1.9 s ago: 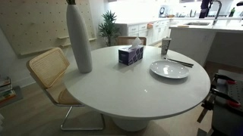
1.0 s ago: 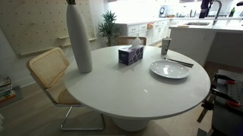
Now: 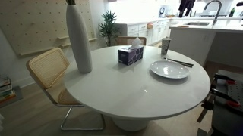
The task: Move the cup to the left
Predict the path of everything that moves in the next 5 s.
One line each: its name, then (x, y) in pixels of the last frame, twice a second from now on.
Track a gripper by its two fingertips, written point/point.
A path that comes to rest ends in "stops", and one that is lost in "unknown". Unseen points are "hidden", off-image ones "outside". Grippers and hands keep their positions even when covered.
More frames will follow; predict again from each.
gripper: (186, 16)/(181, 17) (172, 15)/(166, 17) (165, 19)/(159, 21) (166, 23)/(160, 25) (166, 27)/(159, 29) (165, 32)/(159, 34) (166, 35)/(160, 37) (166, 38)/(160, 40) (167, 40)/(160, 42) (165, 41)/(162, 42) (164, 41)/(164, 41)

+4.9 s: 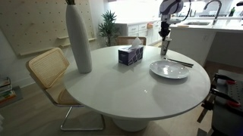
patterned paper cup: (165, 46) (165, 44) (164, 31) (161, 23) (157, 23) (157, 26) (159, 28) (157, 36) (152, 45) (149, 54) (154, 62)
gripper: (164, 41)/(164, 41) (164, 39)/(163, 39) (163, 24)/(163, 24) (162, 14)/(162, 14) (156, 14)/(156, 15) (159, 16)/(159, 16) (164, 16)/(164, 16) (160, 25)/(161, 25) (155, 36)/(155, 36) (151, 46)/(152, 46) (159, 57)/(159, 57)

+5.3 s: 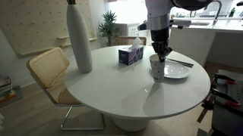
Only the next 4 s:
patterned paper cup: (158, 68) (155, 69) (153, 69) (150, 70) stops
gripper: (161, 62)/(162, 62) (160, 64)/(160, 64) (155, 64)/(156, 64) (155, 64)/(155, 64) (155, 65)/(155, 65) (154, 64)/(156, 66) (152, 61)/(159, 67) (149, 54)/(158, 62) (145, 29)/(154, 36)

